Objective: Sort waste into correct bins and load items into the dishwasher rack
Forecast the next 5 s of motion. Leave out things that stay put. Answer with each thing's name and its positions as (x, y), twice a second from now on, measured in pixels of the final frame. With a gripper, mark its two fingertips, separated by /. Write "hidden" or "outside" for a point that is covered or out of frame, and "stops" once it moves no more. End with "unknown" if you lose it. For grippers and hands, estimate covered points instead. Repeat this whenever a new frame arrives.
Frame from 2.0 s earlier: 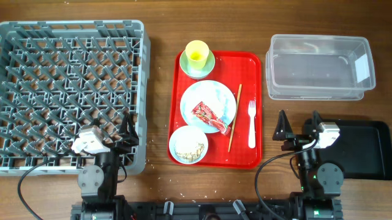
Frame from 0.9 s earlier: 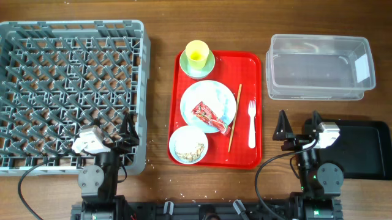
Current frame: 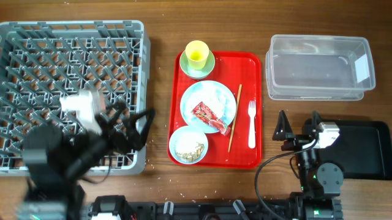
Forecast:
crumpled white napkin: (209, 100) (209, 100) (209, 100) (209, 100) (209, 101) (209, 101) (253, 86) (311, 67) (299, 72) stops
robot's left gripper: (125, 106)/(152, 111) (111, 110)/(146, 96) (40, 134)/(66, 101) stops
robot's right gripper: (282, 111)/(312, 112) (282, 111)/(312, 112) (270, 117)/(279, 117) (277, 81)/(295, 80) (192, 100)/(216, 94) (205, 103)/(209, 102) (235, 72)/(235, 72) (296, 41)/(320, 55) (202, 93)/(219, 94) (199, 120)/(221, 121) (207, 119)/(208, 119)

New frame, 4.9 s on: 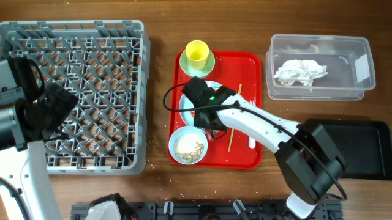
red wrapper: (203, 121) (210, 110) (216, 98) (250, 65) (299, 66) stops
robot's left gripper: (40, 134)/(65, 101) (40, 134)/(65, 101) (40, 134)/(65, 101) (40, 134)/(65, 101) (40, 134)/(65, 101) (39, 132)/(64, 99) (74, 130)/(95, 98) (180, 147)/(199, 143) (197, 152)/(209, 150) (200, 150)/(202, 150) (204, 149)/(204, 149)
robot's right gripper: (204, 121)/(214, 122) (209, 100)/(221, 103) (206, 124)/(209, 124) (271, 60)/(271, 61) (296, 43)/(315, 66) (362, 51)/(383, 81) stops

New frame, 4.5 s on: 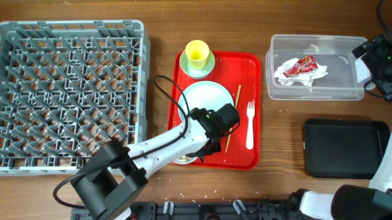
light blue bowl: (184, 145) (188, 145) (192, 145) (194, 145) (195, 145) (195, 145) (195, 145) (200, 146) (227, 130) (314, 119) (329, 129)
rice and food scraps: (186, 149) (189, 149) (192, 149) (194, 149) (194, 149) (194, 149) hidden hidden hidden (334, 118) (333, 133)
robot's left gripper: (200, 150)/(202, 150) (204, 149)/(204, 149) (211, 141)/(211, 141) (199, 149)/(205, 149) (85, 140)/(111, 110) (68, 154)/(91, 121) stops
robot's right gripper: (361, 51)/(383, 81) (361, 51)/(383, 81) (361, 51)/(383, 81) (361, 51)/(383, 81) (366, 44)/(386, 75) (226, 109)/(248, 111) (169, 161)/(182, 156) (182, 156)/(182, 156) (205, 140)/(205, 140) (307, 94)/(307, 94) (329, 111)/(329, 112)

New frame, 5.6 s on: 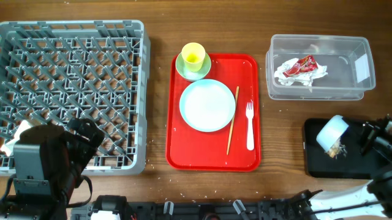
light blue bowl: (332, 133) (341, 131) (342, 128) (342, 128) (315, 121) (251, 99) (211, 98) (204, 101) stops
robot's left gripper: (68, 154)/(91, 121) (68, 154)/(91, 121) (68, 154)/(91, 121) (68, 154)/(91, 121) (68, 154)/(91, 121) (68, 154)/(91, 121) (68, 154)/(91, 121) (68, 154)/(91, 121) (90, 143)/(110, 113) (198, 108)/(228, 103) (217, 98)/(230, 103)
robot's right gripper: (343, 119)/(343, 119) (355, 120)/(355, 120) (357, 118)/(357, 118) (354, 120)/(354, 120) (350, 115)/(350, 115) (251, 107)/(251, 107) (194, 97)/(198, 97) (235, 66)/(265, 73) (312, 69)/(342, 90) stops

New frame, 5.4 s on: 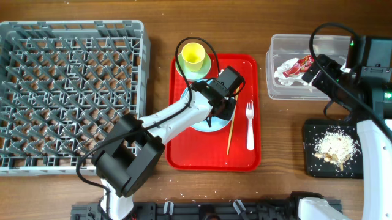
light blue bowl: (203, 100) (203, 100) (207, 101) (175, 70) (81, 48) (76, 60) (70, 71) (67, 78) stops
wooden chopstick: (232, 120) (232, 120) (236, 121) (243, 123) stops
robot's left gripper: (218, 106)/(227, 109) (218, 105)/(220, 106) (223, 107)/(223, 107) (189, 68)/(189, 68) (78, 41)/(78, 41) (69, 53)/(68, 53) (40, 83)/(30, 70) (104, 54)/(104, 52) (224, 106)/(239, 110) (180, 105)/(192, 103) (183, 110)/(192, 108)

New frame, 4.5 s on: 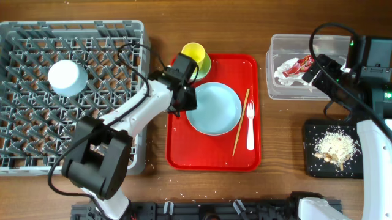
light blue plate: (213, 109) (213, 109) (202, 102) (149, 56) (123, 40) (102, 43) (116, 45) (120, 44) (124, 44) stops
robot's left gripper: (180, 105)/(192, 103) (183, 110)/(192, 108) (187, 110)/(187, 110) (114, 63)/(115, 63) (95, 44)/(96, 44) (76, 41)/(76, 41) (93, 40)/(94, 40) (102, 47)/(128, 51) (156, 59)/(176, 62) (194, 60)/(211, 67) (191, 53)/(206, 64)

